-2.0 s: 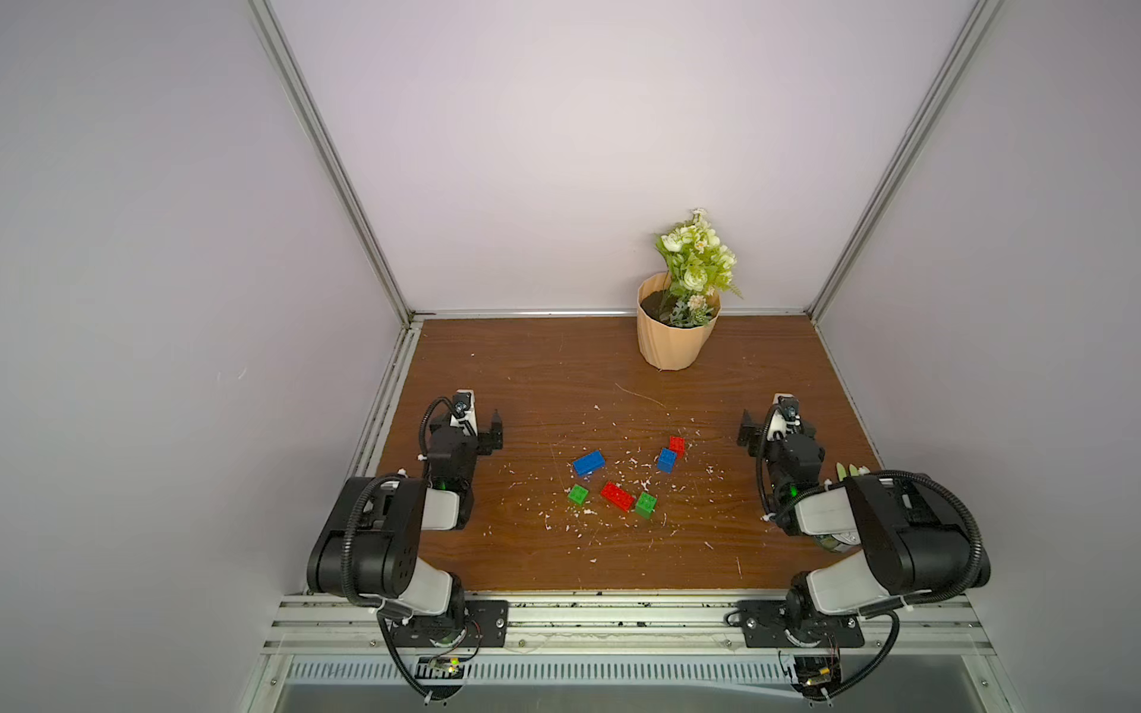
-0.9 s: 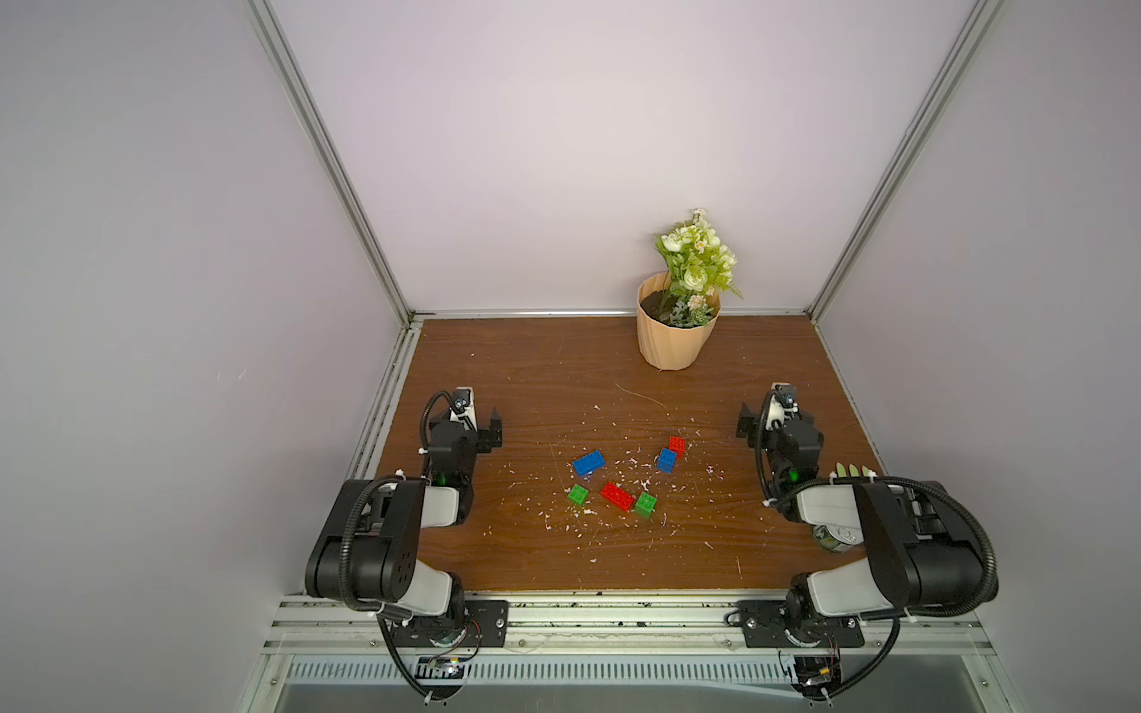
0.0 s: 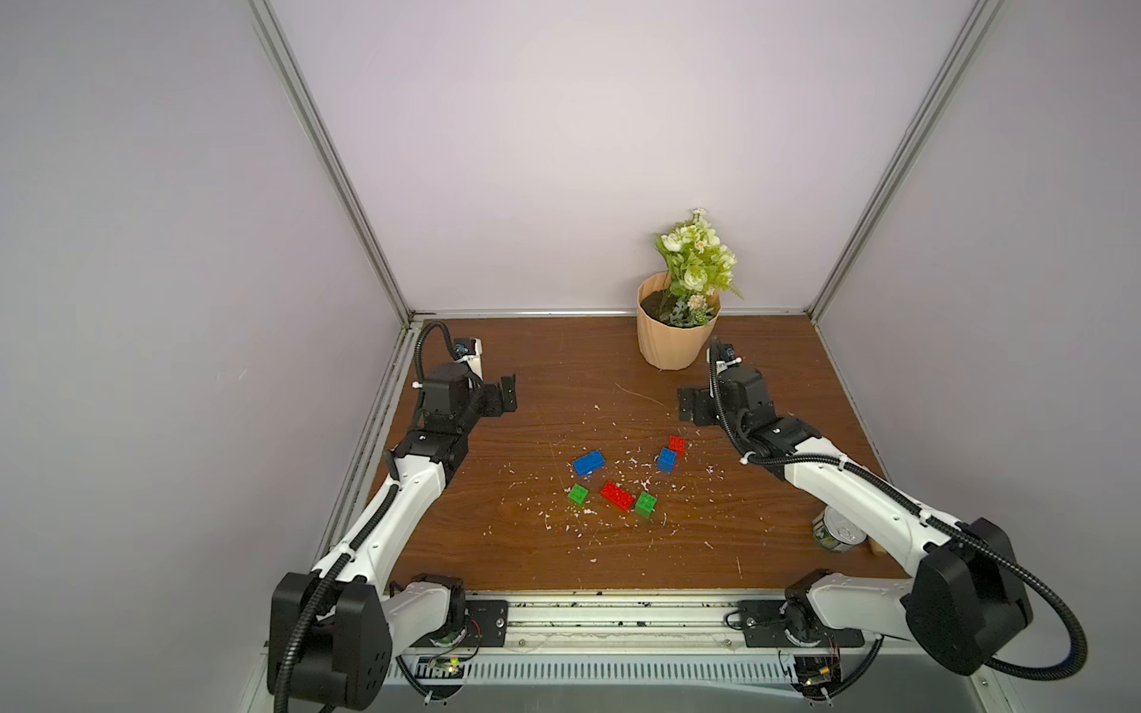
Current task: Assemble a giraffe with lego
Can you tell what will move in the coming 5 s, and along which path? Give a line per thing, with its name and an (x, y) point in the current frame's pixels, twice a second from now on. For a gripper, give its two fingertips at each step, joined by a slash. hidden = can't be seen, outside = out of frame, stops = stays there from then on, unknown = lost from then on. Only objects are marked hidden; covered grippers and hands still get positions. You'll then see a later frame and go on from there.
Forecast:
robot's left gripper: (474, 379)/(517, 379) (494, 393)/(534, 395) (505, 405)/(543, 406) (512, 407)/(550, 410) (513, 407)/(551, 410) (513, 407)/(551, 410) (513, 407)/(551, 410) (514, 407)/(552, 410) (517, 408)/(554, 411) (528, 410)/(562, 414) (537, 409)/(569, 417)
robot's right gripper: (680, 390)/(723, 388) (661, 429)/(698, 426) (638, 475)/(672, 461) (625, 513)/(657, 490) (615, 507)/(648, 485) (622, 501)/(656, 482) (611, 480)/(646, 466) (598, 475)/(638, 474) (606, 478)/(644, 482) stops

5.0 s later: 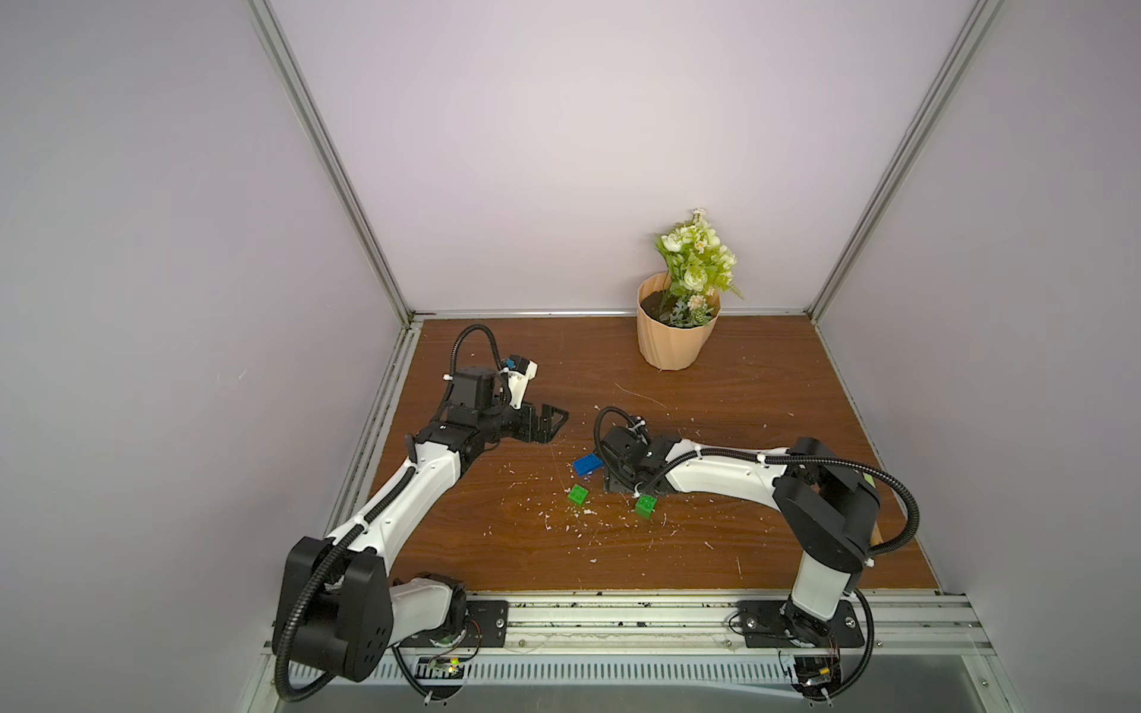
long red lego brick: hidden (601, 503) (601, 503) hidden hidden hidden (623, 470) (628, 465) (628, 465) hidden hidden
robot's right gripper: (613, 476)/(643, 478) (601, 468)/(632, 463) (596, 474)/(630, 461) (592, 506)/(626, 484) (600, 509)/(633, 487) (619, 483)/(652, 463) (627, 492)/(657, 472) (638, 479)/(669, 464) (610, 462)/(647, 456) stops

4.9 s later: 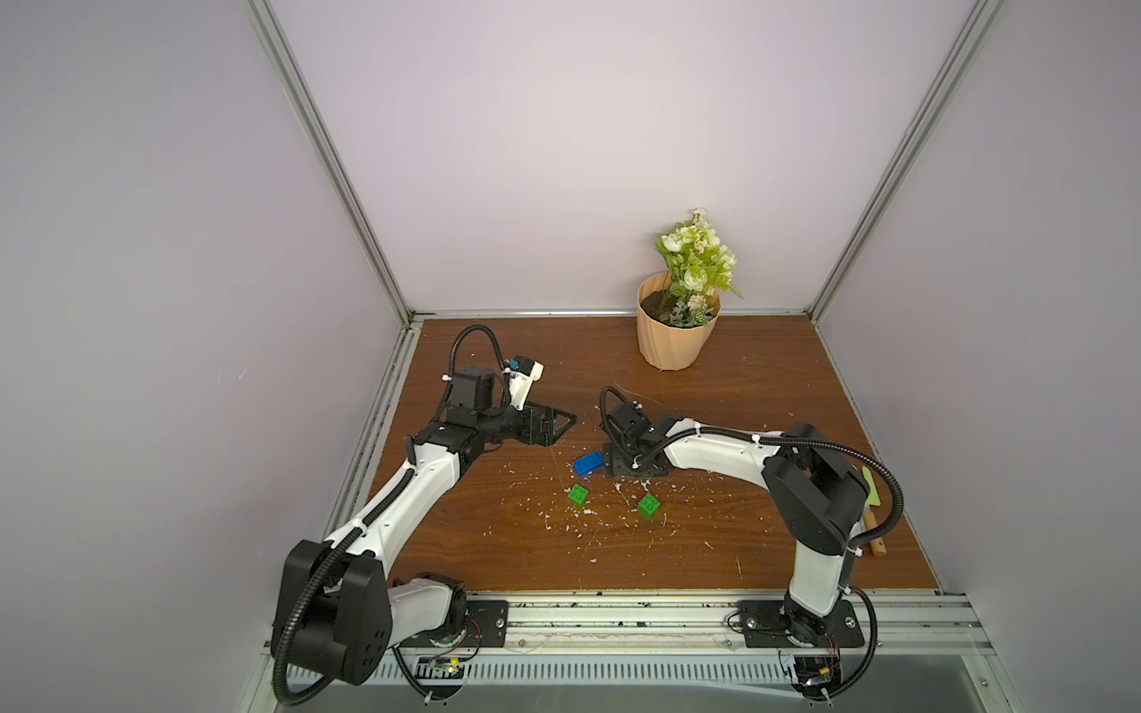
robot's right gripper: (611, 465)/(646, 465) (613, 464)/(644, 463) (617, 465)/(645, 463) (626, 453)/(654, 443) (648, 482)/(673, 466) (647, 496)/(669, 478) (642, 500)/(664, 481) (643, 505)/(665, 486) (641, 504)/(663, 485) (640, 503)/(662, 484) (636, 484)/(663, 475)

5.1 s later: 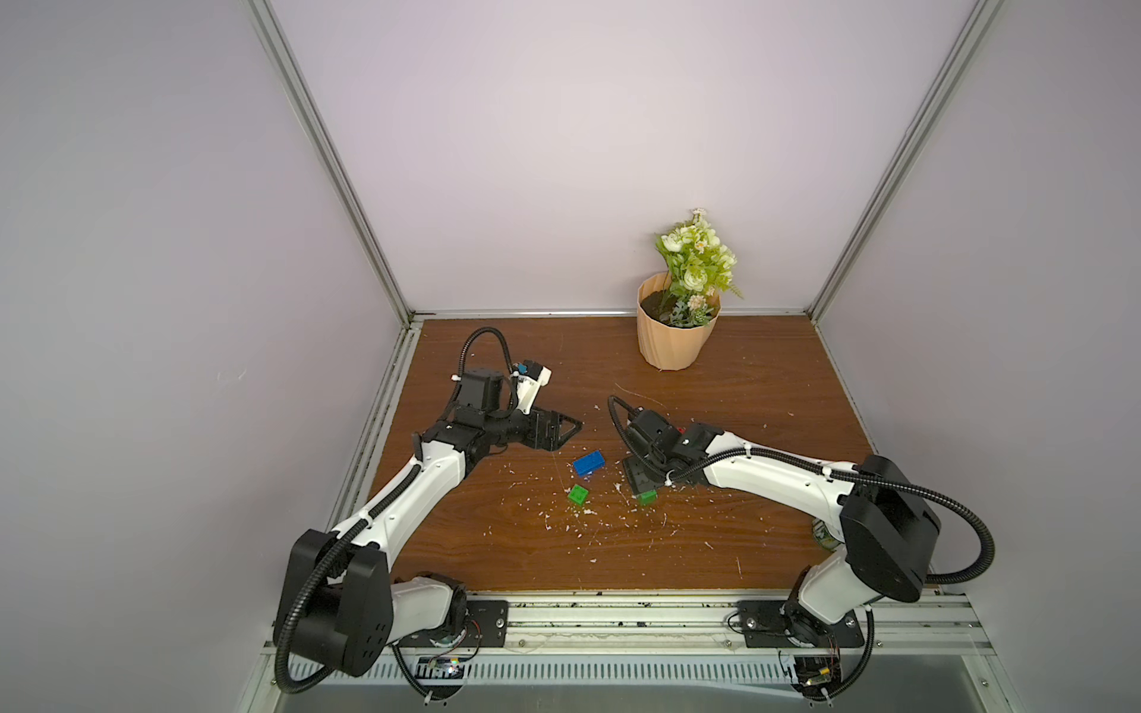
small green lego brick: (645, 494) (645, 492) (645, 492) (645, 492) (645, 492) (645, 492) (642, 492) (636, 487) (644, 455) (647, 447) (653, 447)
robot's right gripper: (630, 476)/(658, 467) (633, 474)/(660, 463) (641, 488)/(667, 475) (638, 488)/(664, 476) (639, 488)/(665, 476) (639, 489)/(664, 477) (633, 487)/(660, 478) (629, 475)/(656, 467) (637, 441)/(664, 435) (642, 434)/(668, 426) (647, 438)/(673, 429)

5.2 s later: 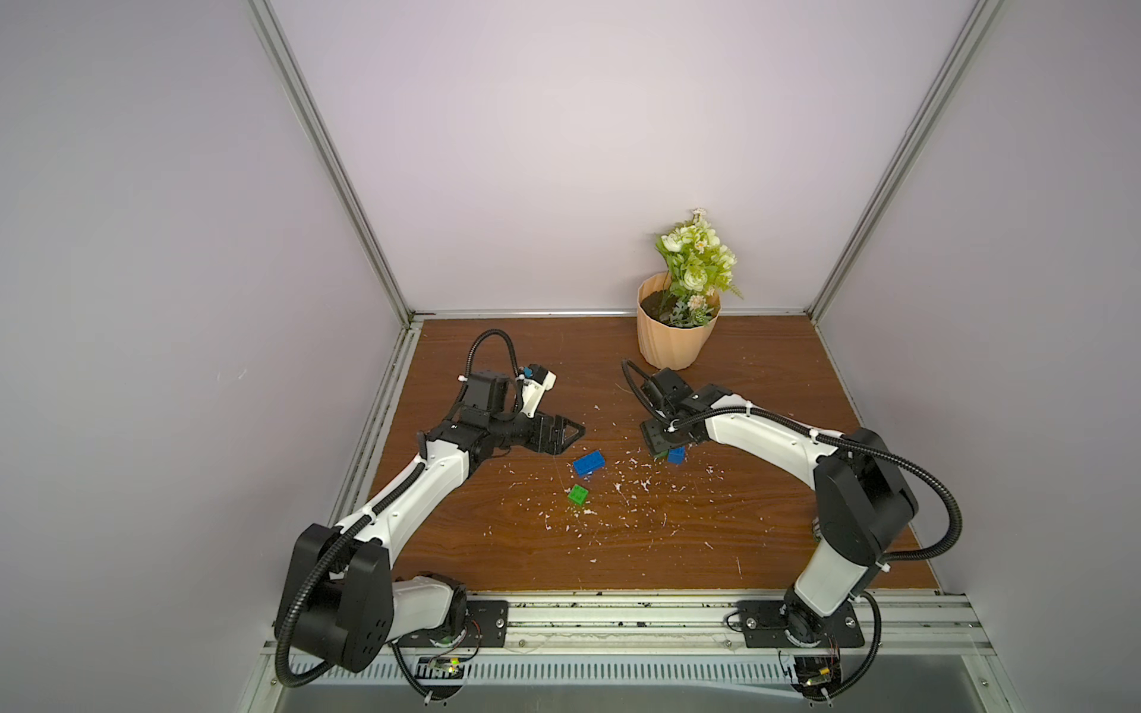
small green lego brick: (656, 449) (656, 449) (654, 453) (655, 457) (656, 458) (656, 458) (653, 462) (649, 467) stops
robot's right gripper: (651, 440)/(677, 431) (650, 438)/(678, 433) (648, 438)/(676, 437) (648, 444)/(676, 443) (649, 444)/(677, 443) (650, 445)/(677, 444) (646, 450)/(674, 445) (641, 454)/(668, 449) stops

